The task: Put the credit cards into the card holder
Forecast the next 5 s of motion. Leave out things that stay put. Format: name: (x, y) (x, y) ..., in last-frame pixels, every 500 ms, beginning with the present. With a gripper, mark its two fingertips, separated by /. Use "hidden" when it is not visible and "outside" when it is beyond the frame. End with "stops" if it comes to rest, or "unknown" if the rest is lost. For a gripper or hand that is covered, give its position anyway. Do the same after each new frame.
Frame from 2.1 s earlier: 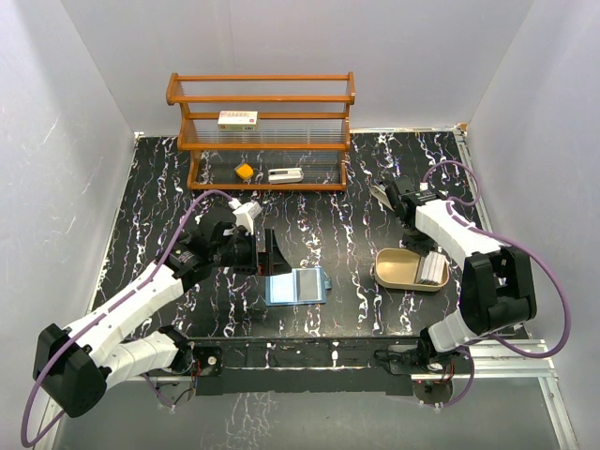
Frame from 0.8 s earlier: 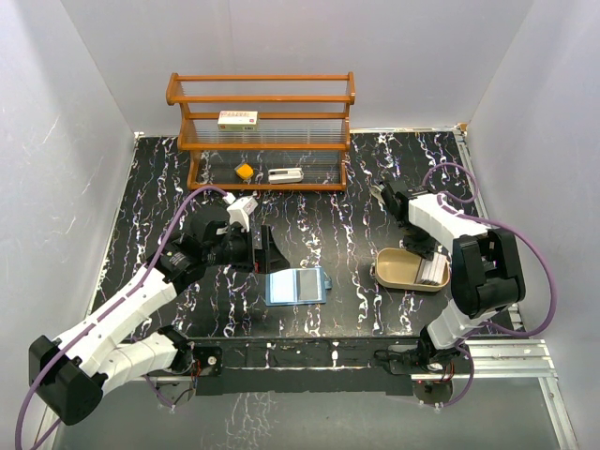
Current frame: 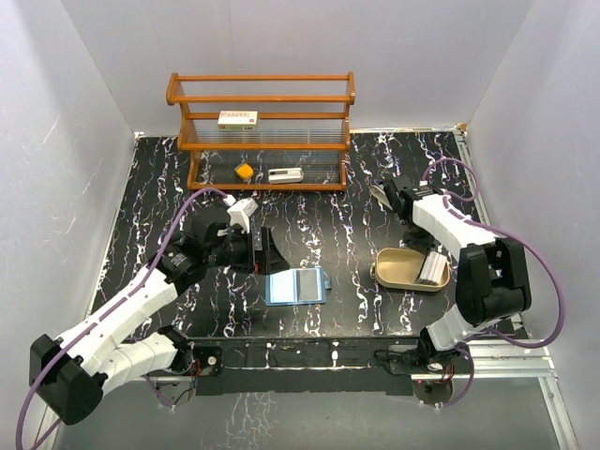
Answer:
grey card with black stripe: (422, 267) (419, 256) hidden hidden (303, 270) (305, 274) (306, 278) (306, 281) (303, 284) stops
robot's left gripper: (263, 263)/(289, 265) (260, 272)/(284, 272) (266, 276)/(268, 276) (267, 282)/(269, 282) (267, 287)/(269, 286) stops
robot's right gripper: (428, 253)/(430, 253) (423, 241)/(425, 242) (393, 229)/(395, 230) (328, 240)/(330, 240) (302, 258)/(303, 258) (298, 264)/(300, 264) (301, 264)/(303, 264) (309, 270)/(310, 271) stops

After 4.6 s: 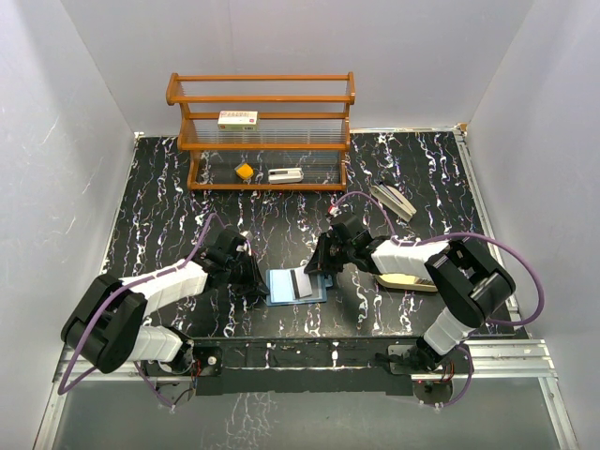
grey card with black stripe: (301, 283) (299, 283) (297, 285) (293, 285) stops
robot's left gripper: (266, 291)/(268, 291) (268, 291)/(269, 291) (268, 291)/(269, 291) (269, 291)/(270, 291) (269, 291)/(270, 291) (269, 291)/(270, 291) (266, 278)/(277, 274) (255, 272)/(282, 267) (249, 271)/(277, 270) stops
robot's right gripper: (306, 270)/(307, 270) (304, 271)/(306, 272) (301, 272)/(308, 274) (295, 279)/(303, 281) (289, 281)/(298, 283) (287, 281)/(296, 283) (307, 261)/(318, 261) (358, 245)/(372, 247) (411, 250)/(425, 254) (420, 263)/(433, 266) (423, 264)/(429, 266)

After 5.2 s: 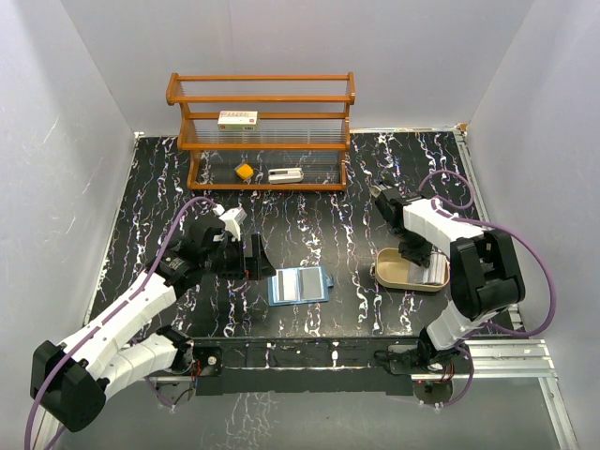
white printed credit card: (416, 270) (416, 268) (418, 263) hidden (351, 231) (320, 240) (306, 246) (298, 254) (291, 267) (287, 277) (288, 279)
stack of credit cards: (434, 269) (433, 269) (430, 269) (420, 270) (413, 270) stops
robot's left gripper: (247, 271)/(275, 271) (247, 271)/(275, 271) (249, 271)/(276, 270) (259, 275)/(283, 271) (272, 268)/(287, 261) (289, 254)/(294, 248) (294, 248)/(297, 243) (293, 249)/(294, 249) (284, 267)/(285, 266) (280, 268)/(281, 267) (284, 275)/(284, 274)
robot's right gripper: (423, 264)/(428, 265) (422, 260)/(424, 261) (420, 252)/(422, 252) (399, 233)/(401, 233) (356, 232)/(358, 232) (327, 230)/(328, 230) (313, 239)/(313, 240) (309, 242)/(313, 245) (321, 253)/(330, 257) (326, 264)/(340, 266) (323, 271)/(338, 271)

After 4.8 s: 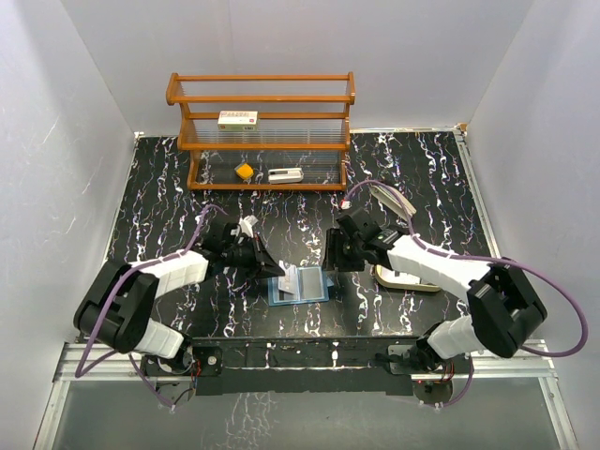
white printed credit card: (288, 278) (289, 280) (290, 281) (292, 283) (295, 286) (297, 285) (298, 284) (299, 284) (295, 283) stops
robot's left gripper: (283, 273)/(284, 272) (285, 277)/(286, 277) (286, 278)/(287, 278) (287, 278)/(288, 277) (290, 284)/(290, 283) (292, 282)/(292, 281) (292, 280)/(293, 280) (296, 280)/(297, 280) (289, 277)/(298, 272) (282, 276)/(294, 270) (283, 276)/(295, 271)
robot's right gripper: (323, 268)/(338, 269) (325, 275)/(335, 275) (328, 275)/(332, 275) (328, 275)/(332, 275) (329, 278)/(332, 278) (328, 278)/(332, 278) (328, 279)/(331, 279) stops

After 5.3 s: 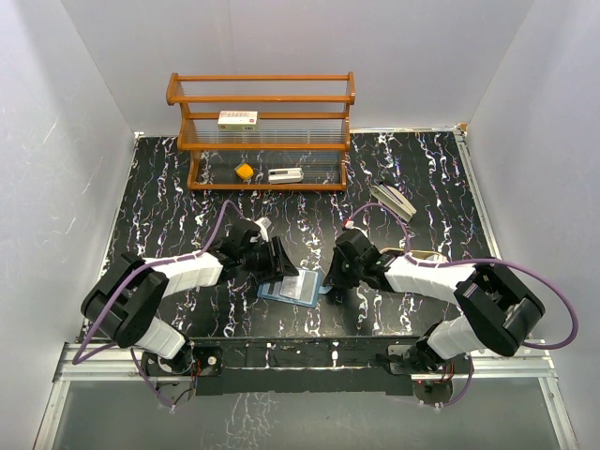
white printed credit card: (292, 284) (299, 286) (299, 286) (296, 286) (296, 286) (298, 286) (301, 287) stops
robot's left gripper: (286, 278)/(297, 273) (292, 281)/(304, 277) (292, 279)/(305, 275) (286, 279)/(300, 275) (285, 277)/(300, 273) (289, 278)/(304, 274) (294, 283)/(308, 277) (280, 273)/(295, 266) (260, 278)/(272, 269) (265, 278)/(276, 269) (265, 280)/(276, 271)
robot's right gripper: (325, 282)/(327, 282) (323, 282)/(325, 283) (324, 281)/(326, 281) (324, 281)/(326, 281) (324, 281)/(326, 281) (324, 281)/(326, 281) (325, 278)/(327, 279) (324, 272)/(332, 273) (300, 271)/(308, 272) (291, 282)/(296, 282) (289, 283)/(291, 283)

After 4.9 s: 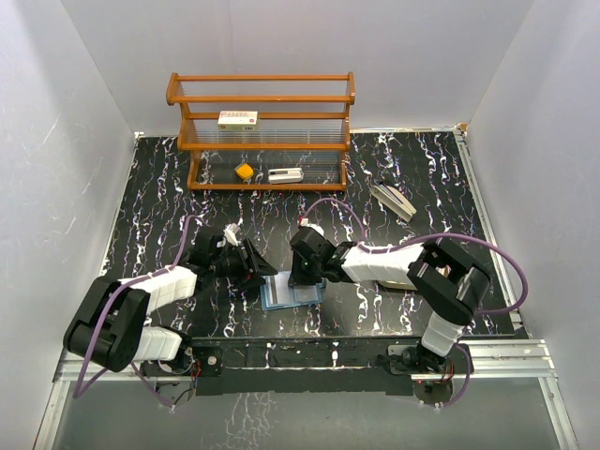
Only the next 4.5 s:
grey card with black stripe: (280, 290) (277, 291) (276, 290) (276, 290) (276, 290) (276, 290) (276, 289) (280, 287) (287, 286) (296, 286)
white printed credit card: (305, 287) (301, 287) (301, 287) (301, 287) (301, 287) (301, 287) (299, 287) (299, 288) (305, 288) (317, 289)
robot's left gripper: (265, 280)/(276, 271) (268, 283)/(277, 275) (264, 279)/(274, 271) (256, 280)/(268, 271) (261, 278)/(272, 269) (263, 280)/(274, 271) (266, 279)/(276, 269) (273, 277)/(282, 267) (281, 275)/(290, 266) (292, 276)/(302, 267)
robot's right gripper: (289, 283)/(291, 283) (286, 283)/(288, 283) (286, 283)/(288, 283) (286, 283)/(288, 283) (286, 283)/(288, 283) (286, 283)/(288, 283) (286, 283)/(287, 283) (282, 284)/(286, 284) (289, 283)/(294, 283) (307, 280)/(314, 280)

